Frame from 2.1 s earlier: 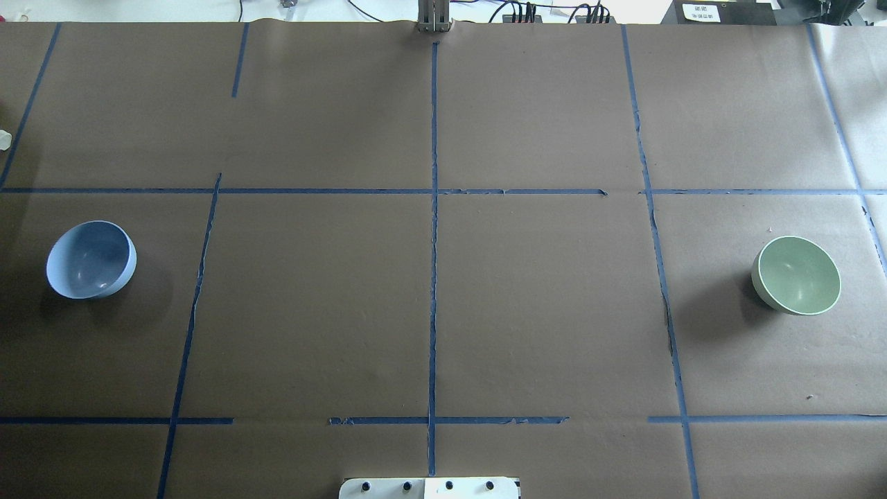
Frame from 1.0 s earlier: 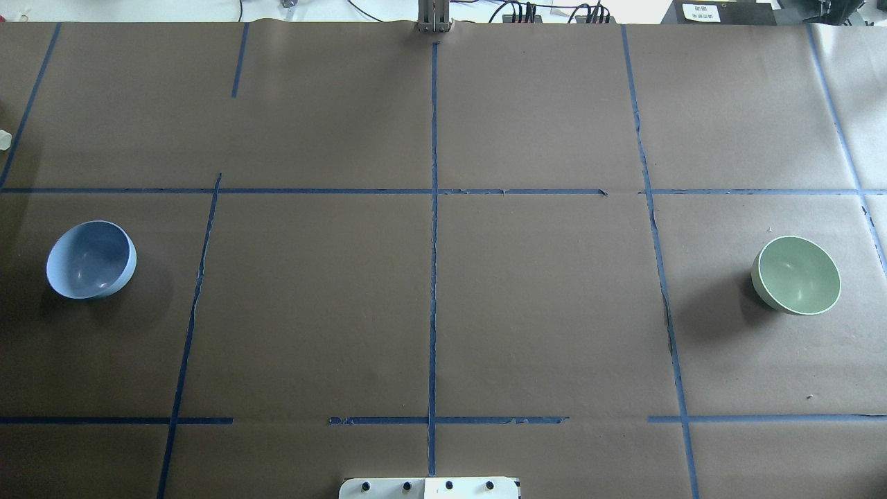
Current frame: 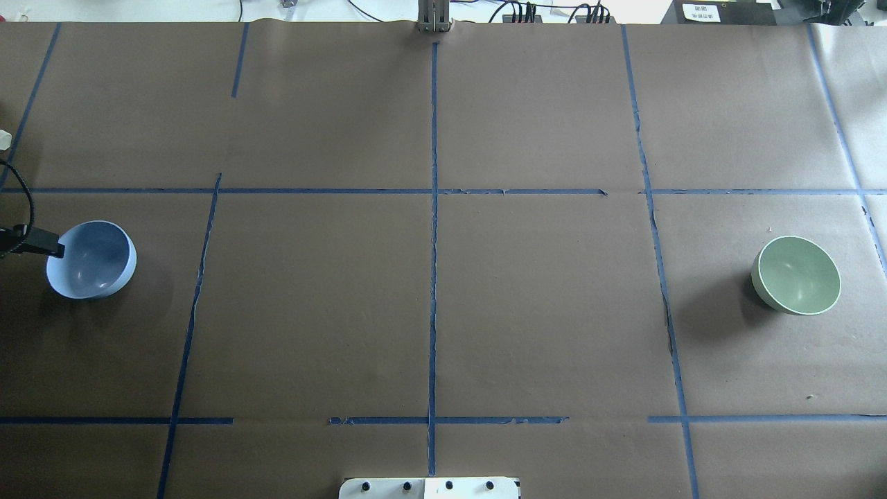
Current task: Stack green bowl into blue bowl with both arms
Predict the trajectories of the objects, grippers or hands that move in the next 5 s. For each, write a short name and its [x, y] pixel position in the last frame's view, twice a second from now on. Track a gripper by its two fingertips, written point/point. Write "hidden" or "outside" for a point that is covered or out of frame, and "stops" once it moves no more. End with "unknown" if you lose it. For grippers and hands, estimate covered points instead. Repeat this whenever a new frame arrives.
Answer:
blue bowl: [91, 259] [105, 257] [119, 254] [227, 202] [388, 241] [423, 253] [431, 258] stops
robot's left gripper: [6, 251]/[59, 251] [31, 265]/[70, 264] [67, 263]/[70, 263] [186, 213]/[188, 212] [350, 252]/[353, 251] [396, 268]/[399, 268] [395, 268]/[399, 267] [311, 245]/[365, 242] [48, 172]/[110, 189] outside outside
robot's right gripper: outside outside outside outside outside outside outside outside outside [881, 187]/outside [831, 224]/[878, 220]

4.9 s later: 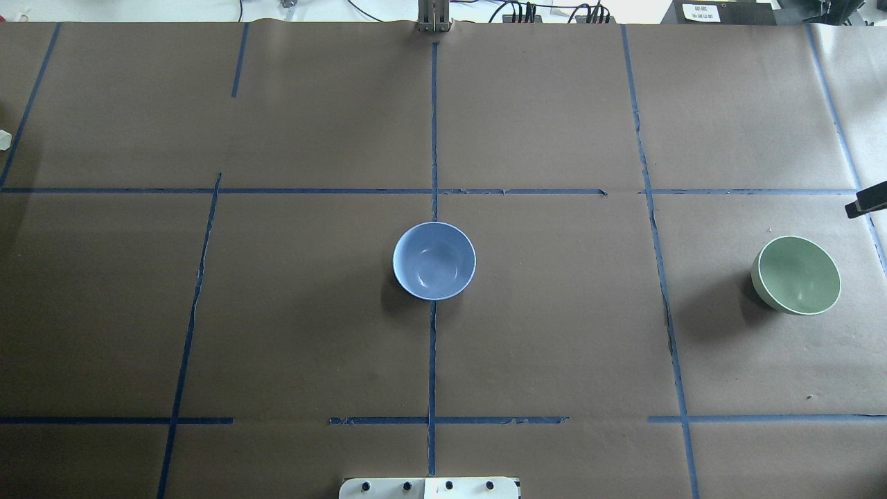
green bowl: [796, 274] [796, 274] [795, 275] [763, 269] [660, 208] [499, 225] [443, 246] [435, 258] stops
robot's right gripper: [845, 212]/outside [814, 270]/[856, 265] [802, 285]/[826, 281] [797, 274]/[799, 274] [684, 214]/[686, 214] [516, 236]/[518, 237] [473, 267]/[475, 267] [470, 274]/[473, 275] [458, 263]/[484, 272] [508, 199]/[560, 212] [714, 161]/[765, 157]

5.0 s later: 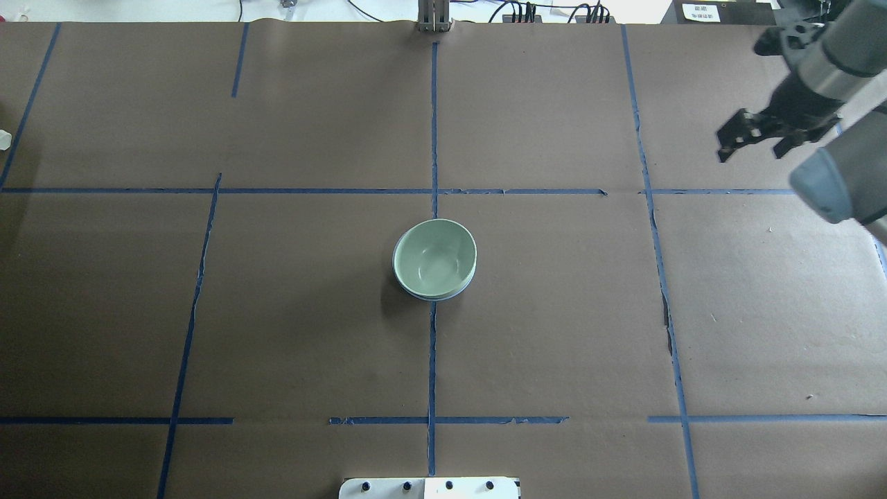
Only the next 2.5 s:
robot's right gripper: [714, 161]/[765, 157] outside outside outside stops

